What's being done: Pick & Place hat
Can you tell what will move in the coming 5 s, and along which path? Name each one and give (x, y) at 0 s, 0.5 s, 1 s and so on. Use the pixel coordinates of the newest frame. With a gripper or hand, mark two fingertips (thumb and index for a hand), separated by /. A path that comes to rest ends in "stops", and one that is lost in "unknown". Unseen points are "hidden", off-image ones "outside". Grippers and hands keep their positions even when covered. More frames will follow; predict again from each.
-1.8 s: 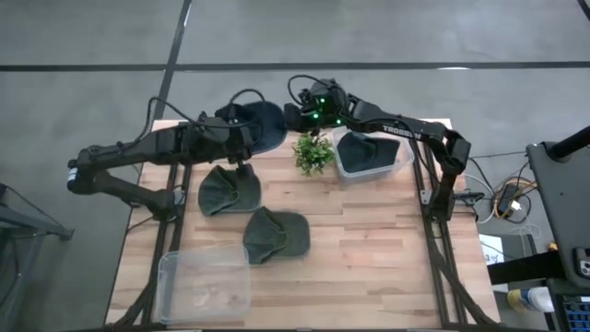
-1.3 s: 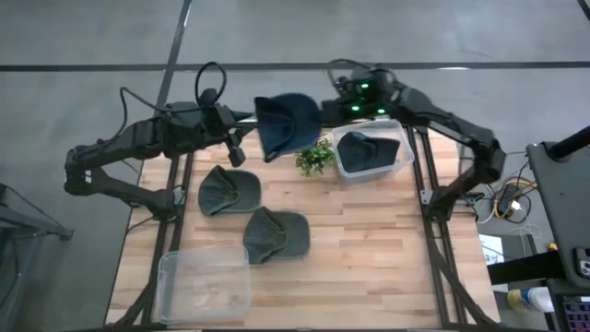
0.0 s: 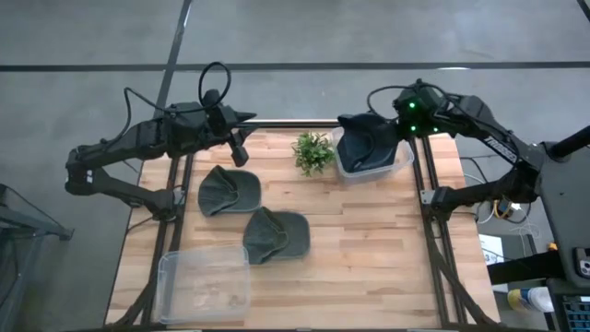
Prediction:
navy blue cap: (367, 139) (365, 144) (362, 125) (365, 137) (363, 137) (361, 132) (365, 140) (370, 140) (374, 140) stops
navy blue cap: (367, 153) (368, 155) (368, 155) (369, 157) (370, 158) (370, 159) (371, 158) (375, 158) (378, 157) stops
clear plastic bin: (372, 152) (373, 153) (373, 153) (375, 155) (376, 156) (376, 157) (378, 157) (381, 156) (385, 155) stops
robot's right gripper: (382, 134)/(383, 134) (385, 138)/(386, 138) (379, 120)/(379, 120) (383, 140)/(383, 140) (379, 137)/(379, 137) (372, 127)/(372, 127) (380, 147)/(380, 147) (391, 149)/(395, 148) (398, 130)/(408, 127) (385, 140)/(385, 140) (391, 153)/(391, 153)

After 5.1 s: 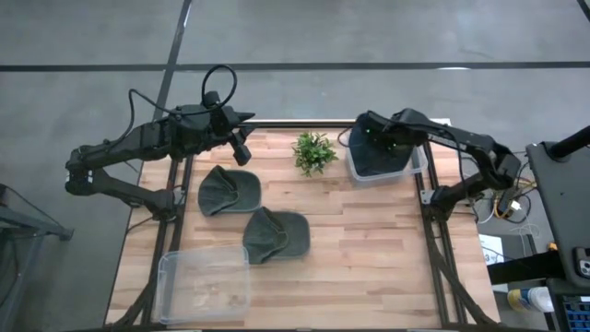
robot's left gripper: (253, 114)/(258, 122) (253, 114)/(258, 122) (253, 114)/(258, 122) (253, 114)/(258, 122) (254, 116)/(259, 123) (256, 146)/(258, 153) stops
robot's right gripper: (392, 157)/(392, 157) (394, 157)/(394, 157) (383, 130)/(383, 130) (340, 137)/(340, 137) (310, 197)/(313, 190) (296, 228)/(301, 218) (288, 223)/(294, 214) (292, 212)/(297, 203) (292, 215)/(296, 207) (295, 219)/(299, 211) (296, 221)/(299, 216)

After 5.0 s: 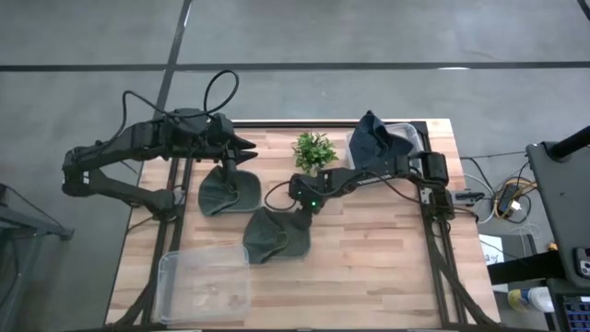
dark green cap: (276, 235) (274, 231) (280, 210) (279, 183) (287, 135) (291, 94) (289, 87) (278, 77) (263, 59) (262, 52) (271, 58)
robot's left gripper: (254, 145)/(256, 152) (254, 145)/(256, 152) (254, 145)/(256, 152) (253, 147)/(255, 152) (254, 138)/(256, 140) (263, 118)/(266, 121) (268, 111)/(271, 114) (269, 109)/(271, 110) (259, 86)/(259, 87) (250, 73)/(250, 73) (261, 84)/(261, 84)
robot's right gripper: (296, 221)/(299, 216) (297, 218)/(297, 218) (306, 204)/(306, 204) (312, 190)/(312, 190) (326, 143)/(326, 143) (333, 113)/(333, 113) (331, 113)/(331, 113) (328, 115)/(328, 115) (323, 110)/(327, 106) (309, 101)/(321, 87) (307, 86)/(315, 78)

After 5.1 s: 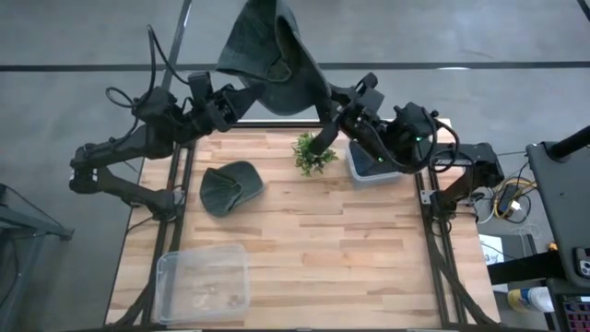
dark green cap: (273, 59) (269, 61) (258, 68) (210, 53) (218, 84) (219, 108) (228, 117) (234, 139) (244, 174) (253, 208) (249, 231)
robot's left gripper: (262, 85)/(261, 85) (263, 92)/(263, 94) (251, 92)/(251, 92) (214, 83)/(214, 83) (215, 111)/(215, 111) (215, 131)/(215, 131) (221, 138)/(221, 138) (218, 147)/(220, 151) (208, 151)/(211, 159) (222, 153)/(223, 162) (248, 181)/(248, 191)
robot's right gripper: (309, 82)/(312, 79) (308, 81)/(309, 81) (303, 86)/(304, 84) (297, 92)/(304, 84) (279, 114)/(287, 103) (271, 137)/(277, 126) (268, 136)/(270, 132) (276, 134)/(276, 134) (309, 144)/(309, 144) (302, 189)/(302, 189) (273, 212)/(273, 212)

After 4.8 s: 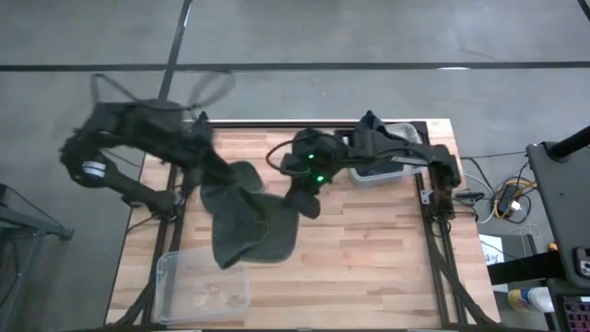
dark green cap: (253, 226) (242, 240) (240, 237) (236, 236) (216, 246) (196, 257) (193, 266) (198, 273) (201, 279) (204, 282) (207, 282)
robot's left gripper: (238, 175)/(237, 185) (244, 189)/(244, 198) (247, 199)/(247, 207) (246, 204)/(246, 205) (229, 212)/(229, 212) (210, 234)/(210, 234) (212, 244)/(212, 244) (214, 251)/(214, 252) (215, 251)/(217, 254) (211, 249)/(215, 255) (225, 210)/(228, 218)
robot's right gripper: (283, 206)/(283, 206) (271, 215)/(271, 214) (271, 211)/(271, 211) (270, 210)/(270, 210) (278, 216)/(277, 206) (291, 203)/(290, 191) (293, 193)/(291, 181) (292, 192)/(291, 179) (292, 189)/(291, 177) (292, 190)/(291, 177) (280, 186)/(281, 175)

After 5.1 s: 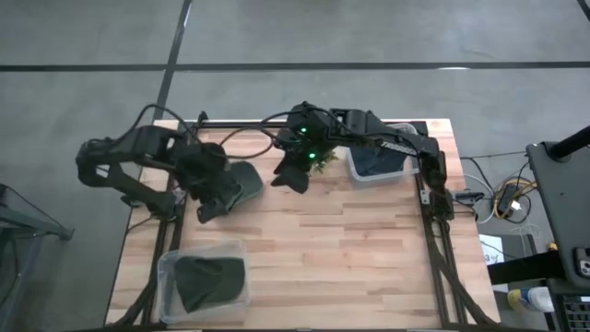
gloved hand: outside outside outside (197, 305)/(219, 291) (199, 302)/(222, 289) (206, 302)/(230, 289) (223, 317)/(247, 306) outside outside outside outside
robot's left gripper: (224, 203)/(226, 212) (226, 176)/(227, 187) (231, 143)/(234, 152) (233, 142)/(238, 147) (234, 148)/(239, 153) (231, 144)/(236, 150) (244, 161)/(251, 165) (256, 173)/(262, 179) (251, 186)/(257, 193) (254, 184)/(259, 192) (256, 174)/(262, 182)
robot's right gripper: (274, 185)/(276, 175) (267, 197)/(273, 188) (273, 220)/(279, 209) (283, 220)/(288, 207) (283, 216)/(288, 203) (282, 212)/(287, 200) (284, 214)/(289, 200) (313, 208)/(315, 193) (321, 200)/(324, 185) stops

